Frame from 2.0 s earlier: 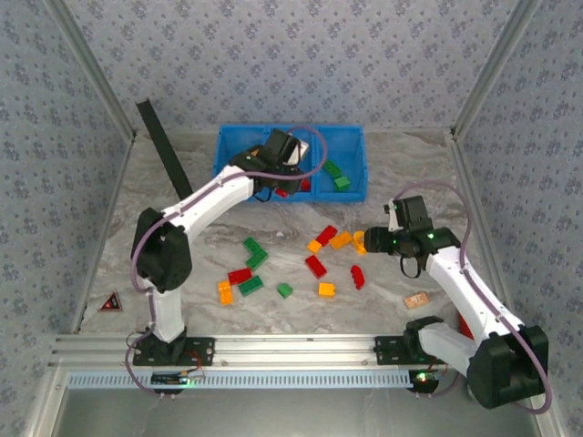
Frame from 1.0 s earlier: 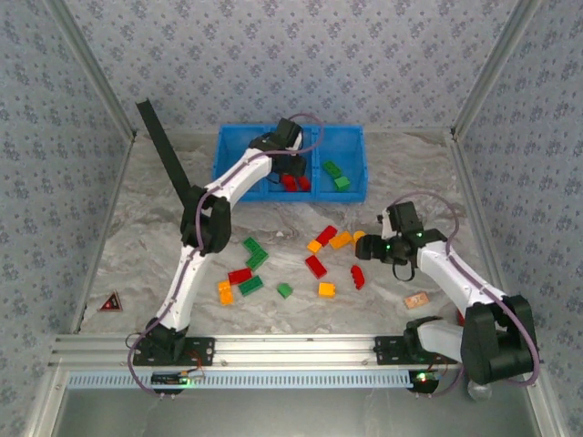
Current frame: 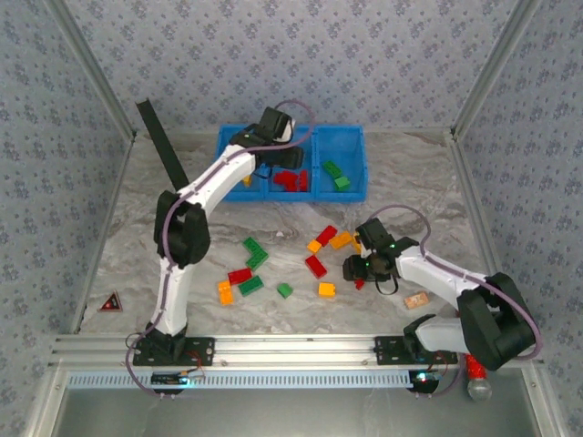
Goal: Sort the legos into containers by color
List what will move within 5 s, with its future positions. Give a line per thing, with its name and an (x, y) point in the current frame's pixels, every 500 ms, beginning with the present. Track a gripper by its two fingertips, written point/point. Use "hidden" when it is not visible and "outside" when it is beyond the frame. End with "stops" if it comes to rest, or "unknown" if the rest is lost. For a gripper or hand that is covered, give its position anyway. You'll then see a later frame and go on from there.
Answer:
curved red lego brick: (357, 277) (351, 249) (332, 200) (311, 192) (291, 183) (295, 186) (299, 188) stops
robot's left gripper: (279, 156)/(297, 159) (248, 188)/(268, 192) (219, 219)/(242, 223) (202, 256)/(226, 254) (205, 286)/(228, 282) (209, 293)/(232, 288) (212, 293)/(233, 288) (216, 293)/(226, 291) (222, 239)/(232, 237) (228, 182)/(238, 181) (237, 169)/(245, 168)
robot's right gripper: (349, 273)/(366, 274) (352, 263)/(359, 263) (324, 193)/(331, 192) (285, 162)/(291, 159) (281, 174)/(287, 172) (277, 172)/(290, 167) (277, 154)/(293, 147) (298, 155)/(319, 146) (342, 207)/(369, 200) (359, 260)/(387, 260) (350, 268)/(375, 270)

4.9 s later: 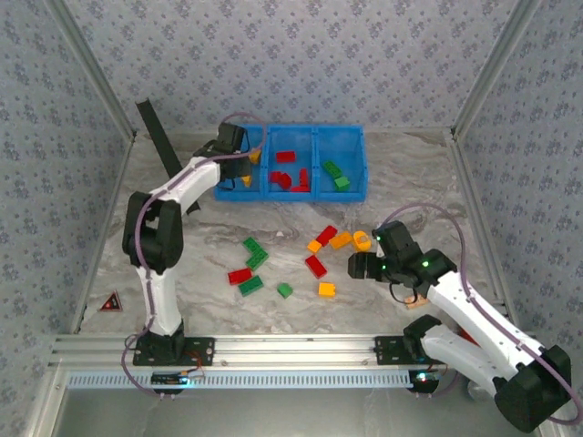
robot's left gripper: (235, 168)/(243, 167) (240, 175)/(251, 174) (237, 176)/(253, 173) (237, 151)/(255, 148) (228, 134)/(248, 131) (217, 138)/(240, 135) (197, 159)/(222, 158) (227, 204)/(252, 212) (278, 235)/(304, 246) (316, 240)/(341, 249) (344, 248)/(368, 254)
robot's right gripper: (353, 266)/(379, 268) (332, 279)/(356, 276) (297, 281)/(317, 267) (269, 297)/(286, 277) (278, 297)/(293, 278) (282, 293)/(290, 282) (290, 256)/(297, 250) (320, 168)/(328, 164) (323, 164)/(330, 161) (329, 165)/(336, 163) (331, 174)/(342, 170)

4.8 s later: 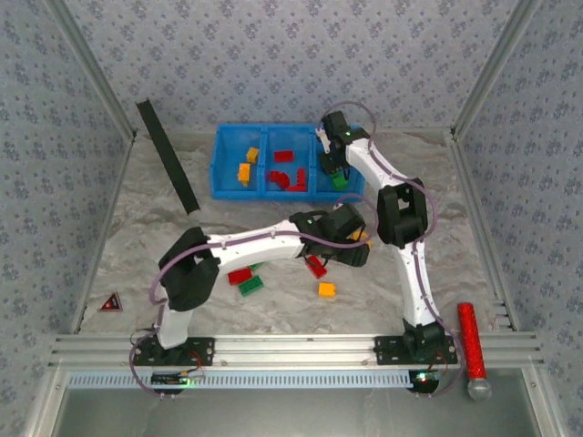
rounded orange lego piece: (362, 242) hidden hidden hidden (362, 243) (363, 245) (363, 253) (334, 225) (264, 166) (247, 163) (245, 172)
robot's left gripper: (336, 247)/(360, 255) (355, 250)/(379, 255) (347, 247)/(371, 253) (354, 244)/(377, 250) (353, 234)/(376, 239) (356, 234)/(374, 238) (359, 241)/(371, 244) (328, 207)/(340, 211) (252, 140)/(266, 140) (230, 151)/(242, 149) (233, 163)/(248, 160)
robot's right gripper: (329, 167)/(338, 164) (331, 164)/(347, 158) (336, 152)/(359, 145) (342, 157)/(368, 151) (348, 165)/(374, 160) (351, 166)/(376, 161) (359, 170)/(384, 167) (378, 176)/(403, 176) (368, 228)/(391, 230) (359, 249)/(381, 250) (359, 249)/(381, 251)

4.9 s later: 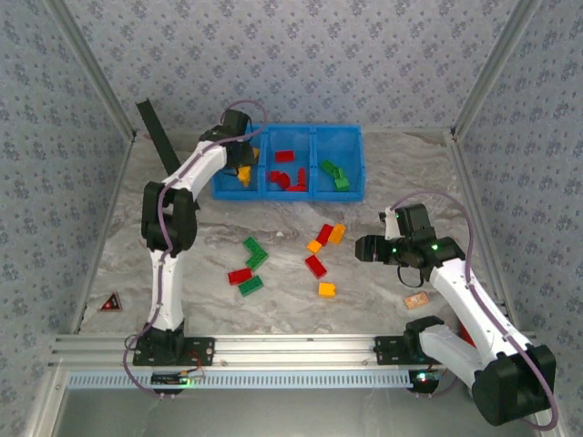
rounded orange lego piece: (244, 170) (246, 179) hidden (234, 183) (234, 183) (234, 183) (234, 183) (234, 183) hidden hidden (234, 183)
robot's left gripper: (234, 162)/(247, 160) (229, 164)/(246, 160) (244, 173)/(266, 174) (304, 246)/(324, 257) (313, 277)/(335, 287) (316, 283)/(338, 291) (320, 287)/(335, 292) (311, 285)/(324, 290) (251, 194)/(266, 195) (220, 174)/(233, 171) (236, 160)/(248, 157)
robot's right gripper: (359, 249)/(381, 251) (359, 248)/(381, 250) (359, 248)/(381, 250) (363, 247)/(387, 248) (369, 247)/(395, 250) (373, 245)/(399, 250) (374, 244)/(400, 249) (373, 240)/(398, 245) (357, 248)/(382, 250) (333, 264)/(357, 257) (323, 261)/(347, 253)

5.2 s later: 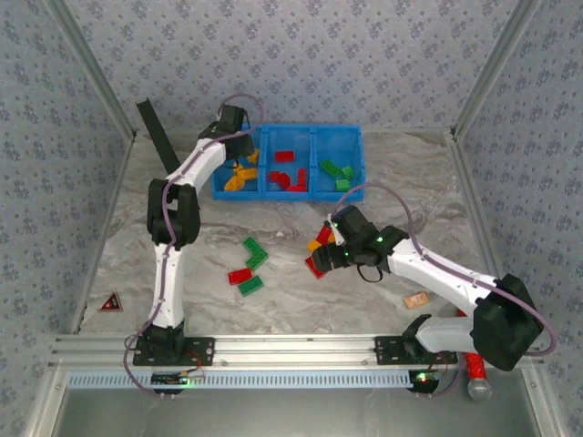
rectangular red lego brick: (315, 266) (315, 266) (315, 266) hidden hidden (312, 226) (302, 208) (286, 177) stops
robot's left gripper: (235, 151)/(246, 148) (235, 152)/(246, 149) (231, 154)/(249, 152) (226, 125)/(248, 123) (205, 128)/(234, 127) (184, 173)/(213, 170) (175, 218)/(204, 214) (197, 244)/(223, 242) (221, 254)/(248, 256) (259, 247)/(285, 254) (297, 241)/(319, 250)
robot's right gripper: (319, 259)/(344, 251) (314, 254)/(338, 244) (313, 260)/(337, 249) (310, 274)/(331, 261) (311, 277)/(331, 265) (318, 267)/(326, 261) (303, 185)/(311, 180) (287, 177)/(294, 172) (284, 180)/(295, 172) (285, 172)/(298, 162) (312, 166)/(332, 157)

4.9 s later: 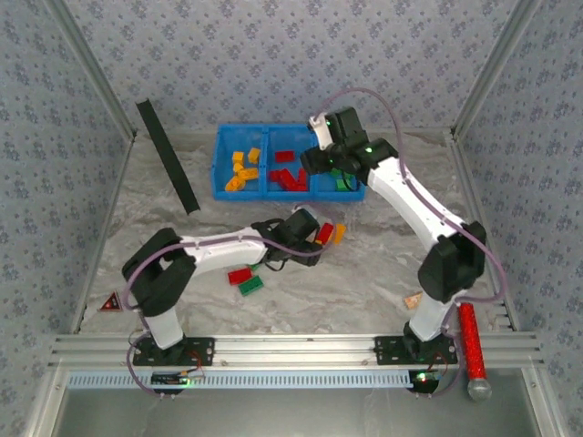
small orange lego brick: (314, 246) hidden hidden hidden hidden hidden hidden hidden (252, 185) stops
robot's left gripper: (291, 243)/(314, 252) (302, 240)/(321, 247) (305, 237)/(320, 242) (295, 241)/(304, 244) (253, 183)/(262, 184) (238, 163)/(247, 163) (239, 170)/(248, 170) (235, 175)/(251, 175) (229, 152)/(248, 151) (210, 148)/(233, 146) (196, 149)/(222, 147)
robot's right gripper: (306, 160)/(325, 151) (344, 196)/(367, 191) (364, 231)/(388, 229) (367, 231)/(390, 230) (360, 236)/(384, 237) (352, 235)/(375, 237) (306, 263)/(323, 249) (283, 294)/(281, 264) (267, 301)/(260, 273) (256, 301)/(248, 276) (257, 296)/(250, 272)

